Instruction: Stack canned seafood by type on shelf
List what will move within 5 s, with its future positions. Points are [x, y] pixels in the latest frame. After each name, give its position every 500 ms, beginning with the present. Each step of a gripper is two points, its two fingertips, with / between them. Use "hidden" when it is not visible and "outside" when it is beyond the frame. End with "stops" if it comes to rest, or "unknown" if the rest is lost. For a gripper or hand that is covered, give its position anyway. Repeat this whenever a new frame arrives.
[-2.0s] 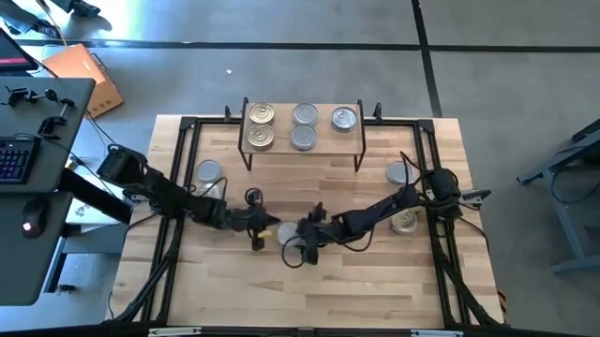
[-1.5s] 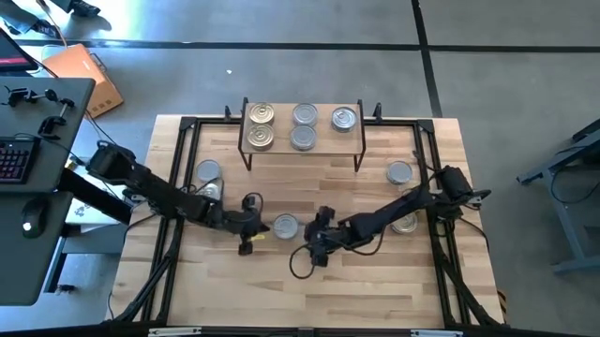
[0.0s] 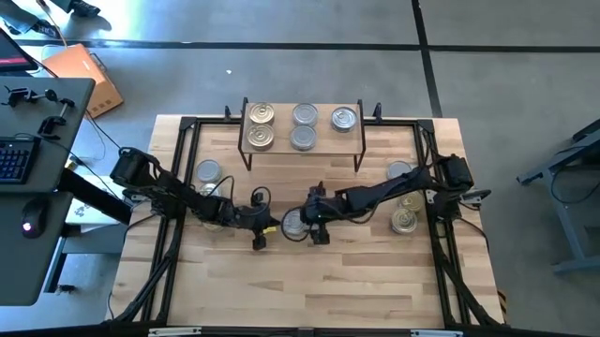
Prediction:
silver pull-tab can: [294, 223] [297, 224] [293, 230] [284, 236] [279, 236] [278, 235] [278, 235] [277, 234] [279, 231] stops
robot's left gripper: [280, 224]/[280, 224] [283, 225]/[283, 225] [284, 224]/[284, 224] [289, 223]/[289, 223] [285, 220]/[285, 220] [282, 218]/[282, 218] [272, 211]/[272, 211] [269, 226]/[269, 226] [271, 224]/[271, 224] [271, 221]/[271, 221] [276, 216]/[276, 216]
robot's right gripper: [304, 230]/[303, 209] [303, 232]/[301, 211] [298, 240]/[298, 220] [285, 247]/[286, 227] [285, 246]/[286, 227] [285, 245]/[287, 227] [287, 243]/[290, 225] [289, 242]/[291, 224] [290, 244]/[291, 224] [292, 246]/[287, 228] [290, 247]/[287, 229]

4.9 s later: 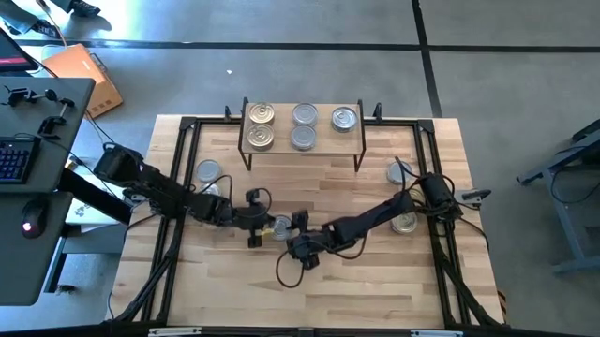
silver pull-tab can: [281, 227] [281, 226] [284, 226] [280, 231] [279, 234] [279, 236] [279, 238] [281, 237] [285, 236] stops
robot's left gripper: [275, 219]/[275, 219] [277, 215]/[277, 215] [279, 217]/[279, 217] [278, 222]/[278, 222] [281, 216]/[281, 216] [282, 217]/[282, 217] [282, 228]/[282, 228] [279, 227]/[279, 227] [272, 226]/[272, 226] [271, 228]/[271, 228] [274, 233]/[274, 233]
robot's right gripper: [291, 247]/[287, 228] [290, 247]/[286, 229] [290, 244]/[285, 226] [291, 244]/[287, 226] [290, 247]/[285, 229] [288, 247]/[284, 228] [291, 251]/[287, 233] [294, 246]/[292, 237] [299, 246]/[299, 241] [302, 248]/[302, 248] [297, 247]/[297, 247]

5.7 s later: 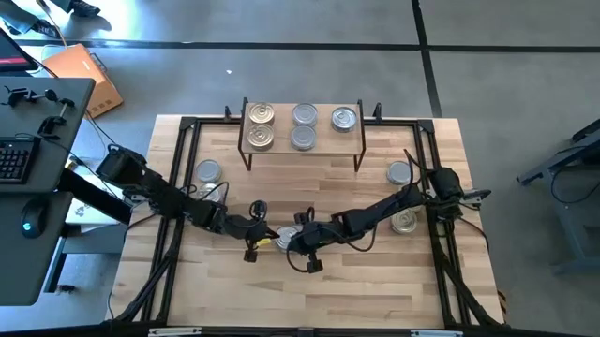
silver pull-tab can: [288, 239] [287, 237] [286, 233] [286, 233] [286, 232] [285, 231] [285, 230] [288, 230] [292, 229] [298, 232] [303, 240]
robot's right gripper: [288, 249]/[288, 249] [288, 247]/[288, 247] [286, 243]/[286, 243] [286, 243]/[286, 243] [285, 243]/[285, 243] [292, 251]/[288, 237] [296, 242]/[290, 230] [289, 239]/[286, 230] [296, 237]/[295, 230] [299, 238]/[298, 231] [304, 245]/[304, 237]

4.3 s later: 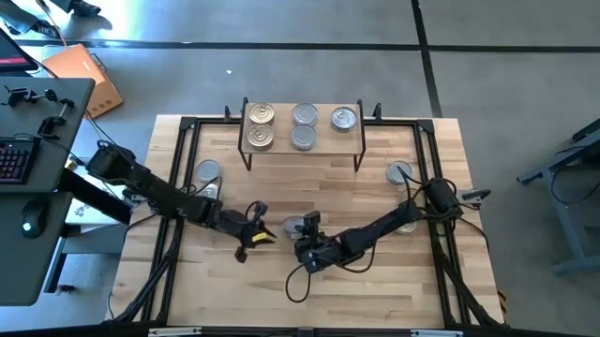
silver pull-tab can: [295, 227] [302, 238] [303, 239] [303, 239] [304, 235] [299, 235] [299, 240] [300, 239] [307, 231] [334, 196] [337, 151]
robot's left gripper: [276, 238]/[275, 242] [283, 235]/[279, 244] [294, 232]/[290, 244] [294, 230]/[292, 241] [295, 228]/[292, 240] [294, 229]/[292, 241] [294, 236]/[292, 243] [299, 228]/[298, 235] [298, 224]/[297, 235] [288, 218]/[288, 235] [289, 218]/[289, 234]
robot's right gripper: [298, 237]/[298, 230] [304, 245]/[304, 237] [304, 242]/[304, 234] [302, 244]/[302, 236] [303, 237]/[304, 230] [296, 239]/[297, 231] [298, 244]/[298, 232] [301, 240]/[301, 228] [302, 236]/[302, 228] [334, 202]/[335, 195] [333, 160]/[333, 153]

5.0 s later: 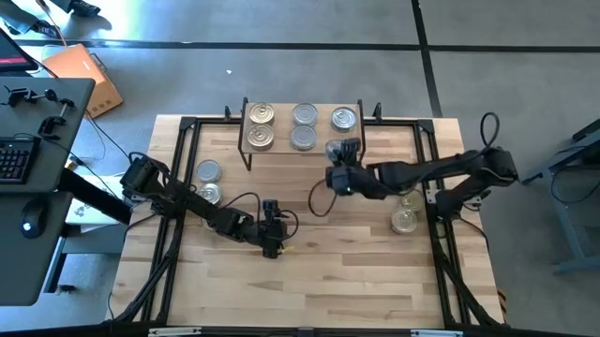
robot's right gripper: [333, 160]/[333, 153] [334, 156]/[335, 147] [332, 160]/[333, 148] [337, 165]/[337, 157] [345, 166]/[345, 165] [346, 156]/[346, 156] [350, 155]/[350, 155] [367, 154]/[367, 154] [394, 168]/[394, 168] [402, 198]/[402, 198] [358, 240]/[358, 240]

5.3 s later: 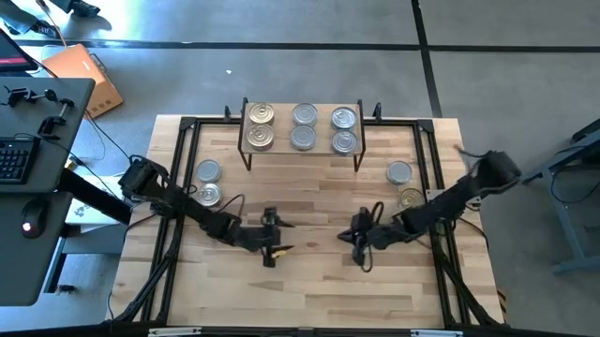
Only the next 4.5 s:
plain grey can: [209, 172] [209, 172] [209, 172] [209, 172] hidden [209, 172] [209, 172] [210, 174] [213, 179] [228, 196]
silver pull-tab can: [210, 195] [210, 195] [210, 195] [210, 195] [210, 195] [210, 195] [210, 195] [209, 197] [206, 202] [204, 206]
robot's left gripper: [294, 228]/[294, 246] [270, 224]/[274, 238] [242, 197]/[247, 204] [234, 181]/[234, 181] [216, 167]/[216, 167] [209, 162]/[209, 162] [214, 167]/[214, 167] [218, 176]/[218, 176] [220, 184]/[220, 184] [240, 206]/[240, 206]
robot's right gripper: [338, 237]/[338, 237] [297, 241]/[297, 241] [279, 236]/[279, 236] [279, 236]/[279, 236] [279, 238]/[279, 238] [279, 238]/[279, 238] [279, 238]/[279, 238] [280, 239]/[280, 239] [280, 239]/[280, 239] [294, 241]/[294, 241]

